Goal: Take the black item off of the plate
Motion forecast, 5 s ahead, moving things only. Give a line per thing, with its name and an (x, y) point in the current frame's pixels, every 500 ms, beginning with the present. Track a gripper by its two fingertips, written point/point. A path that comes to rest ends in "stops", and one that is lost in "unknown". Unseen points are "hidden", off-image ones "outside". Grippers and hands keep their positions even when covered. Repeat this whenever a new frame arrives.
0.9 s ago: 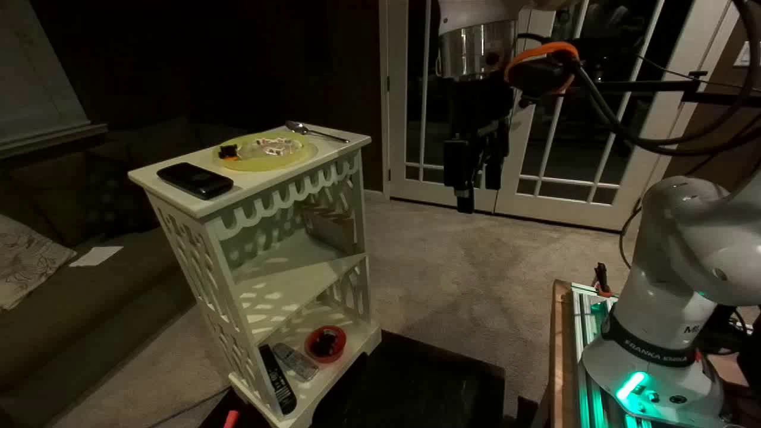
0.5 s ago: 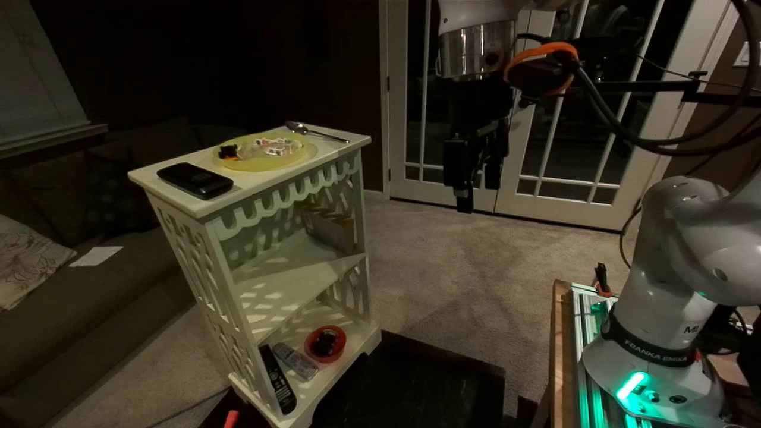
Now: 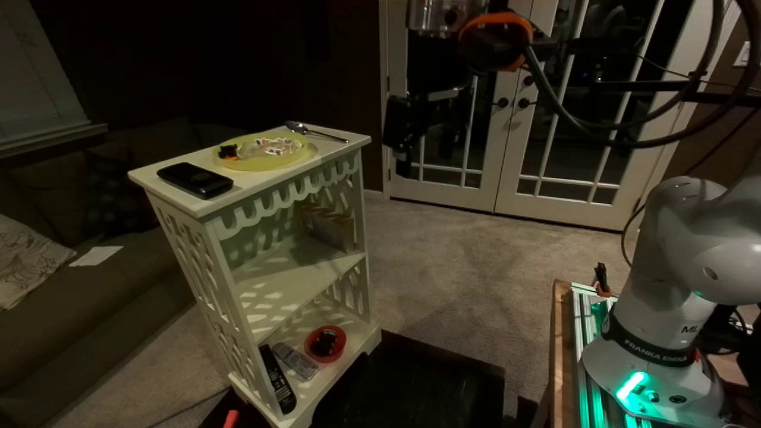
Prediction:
gripper: (443, 158)/(404, 173) (369, 97)/(334, 120) (365, 98)/(330, 120) (352, 99)/(318, 121) (295, 98)/(274, 120) (256, 120)/(244, 136) (237, 134)/(228, 151) (235, 135)/(225, 152) (239, 137)/(229, 152) (233, 146)/(227, 160) (234, 149)/(230, 160)

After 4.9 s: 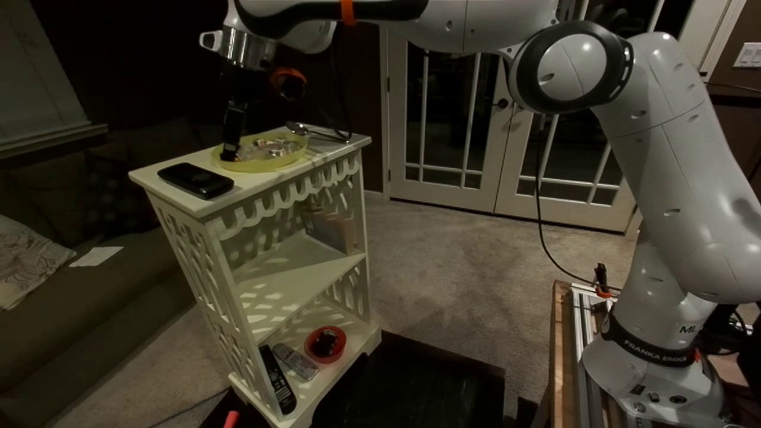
small black and orange item: (230, 152) (226, 139) (241, 120) (259, 107) (280, 114) (297, 120) (296, 117) (294, 117) (294, 120) (295, 125) (297, 127)
gripper: (234, 149)/(230, 160) (233, 145)/(229, 155) (241, 115)/(241, 125) (260, 99)/(260, 111) (285, 107)/(293, 119) (299, 110)/(314, 121) (298, 110)/(313, 121) (292, 110)/(311, 121) (289, 116)/(311, 125) stops

